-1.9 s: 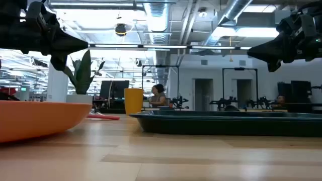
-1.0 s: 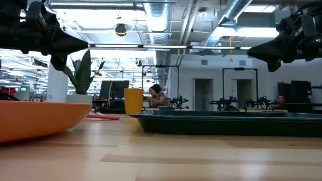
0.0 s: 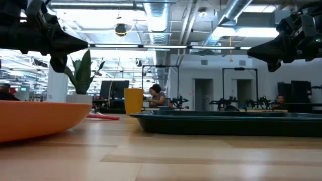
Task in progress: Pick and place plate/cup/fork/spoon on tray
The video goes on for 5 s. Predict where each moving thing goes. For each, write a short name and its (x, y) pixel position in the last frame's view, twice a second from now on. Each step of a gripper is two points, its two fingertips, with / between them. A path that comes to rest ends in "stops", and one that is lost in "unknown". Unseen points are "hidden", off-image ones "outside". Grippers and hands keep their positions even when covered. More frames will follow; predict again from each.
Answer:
robot's left gripper: (87, 47)/(87, 47) (89, 42)/(89, 42) (86, 25)/(86, 22) outside (101, 0)/outside (98, 8)/outside stops
robot's right gripper: (249, 54)/(248, 57) (247, 49)/(246, 51) (248, 29)/(247, 33) outside (204, 7)/(208, 13) (161, 35)/(169, 41) (140, 66)/(149, 71) (139, 79)/(148, 84) (140, 81)/(148, 88) (144, 79)/(152, 85) (146, 75)/(154, 79)

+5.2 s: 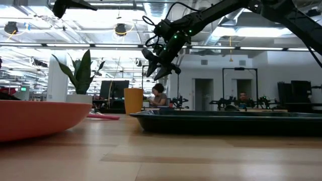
yellow cup: (134, 102) (134, 102) (134, 102) (134, 102) (134, 102) (134, 102) (134, 102) (138, 98) (142, 85) (186, 88) (229, 90)
robot's left gripper: (97, 10)/(102, 1) (97, 10)/(102, 2) (97, 11)/(101, 3) (97, 11)/(101, 3) (95, 14)/(100, 6) stops
robot's right gripper: (146, 76)/(154, 80) (143, 87)/(151, 90) (141, 84)/(149, 87) (140, 86)/(147, 89) (143, 88)/(150, 91) (140, 74)/(149, 76) (138, 88)/(147, 89) (142, 94)/(146, 95) (150, 82)/(150, 82) (200, 48)/(200, 48) (262, 67)/(262, 67)

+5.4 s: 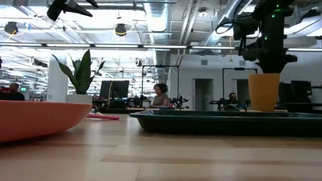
yellow cup: (264, 93) (264, 96) (264, 99) (264, 102) stops
fork with pink handle: (96, 116) (96, 116) (96, 116) (96, 116) (96, 116) (96, 116) (96, 116) (96, 116) (96, 116) (95, 116) (98, 106)
robot's left gripper: (93, 16)/(98, 9) (96, 19)/(101, 12) (98, 18)/(103, 11) (98, 18)/(103, 12) (97, 24)/(105, 13) (83, 58)/(90, 53) (62, 63)/(66, 59) (67, 91)/(62, 91) (65, 110)/(66, 111) (65, 120)/(64, 122) (69, 115)/(69, 115)
robot's right gripper: (269, 86)/(269, 86) (267, 93)/(267, 93) (270, 96)/(271, 96) (267, 97)/(272, 97) (249, 76)/(258, 77) (234, 49)/(241, 52) (217, 29)/(223, 37) (218, 27)/(222, 34) stops

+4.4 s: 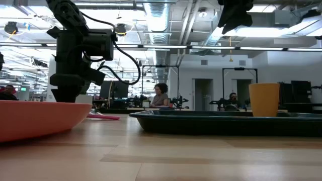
fork with pink handle: (96, 116) (94, 115) (114, 68) (135, 20) hidden hidden hidden hidden hidden hidden (196, 2)
robot's left gripper: (66, 120)/(64, 122) (69, 117)/(69, 117) (95, 92)/(95, 92) (142, 15)/(142, 15) outside outside outside outside outside outside outside
robot's right gripper: (218, 28)/(222, 35) (218, 28)/(222, 34) (216, 27)/(220, 33) (203, 9)/(205, 20) outside outside outside outside outside outside (192, 2)/(192, 2)

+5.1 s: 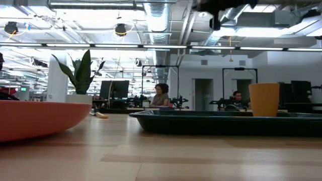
fork with pink handle: (196, 2) (198, 39) (214, 64) (210, 84) (200, 103) (189, 109) (185, 111) (186, 112) (182, 115) stops
robot's left gripper: outside outside outside outside outside outside outside outside outside outside (149, 4)/outside
robot's right gripper: (191, 7)/(191, 7) (189, 44)/(189, 44) (204, 69)/(204, 69) (197, 76)/(197, 76) (194, 97)/(194, 97) (184, 104)/(184, 105) (187, 111)/(188, 113) (187, 112)/(190, 116) (186, 110)/(191, 118) (179, 103)/(184, 112) (180, 74)/(183, 83)

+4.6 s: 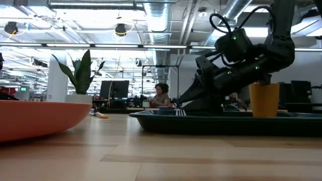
spoon with yellow handle: (98, 114) (98, 114) (98, 114) (98, 114) (98, 114) (101, 114) (113, 114) (113, 115) (114, 115) (115, 115) (119, 114)
robot's left gripper: outside (142, 13)/(147, 9) (104, 71)/(114, 68) (91, 98)/(102, 95) (95, 115)/(107, 112) (98, 117)/(100, 116) (113, 108)/(113, 108) (109, 92)/(110, 92) (109, 112)/(121, 108) (112, 116)/(119, 115) (117, 116)/(118, 116)
robot's right gripper: (180, 102)/(184, 110) (179, 64)/(182, 74) (178, 24)/(179, 34) (178, 22)/(179, 32) (178, 22)/(179, 32) (178, 22)/(179, 32) (179, 29)/(180, 38) (180, 37)/(183, 48) (179, 38)/(182, 51) stops

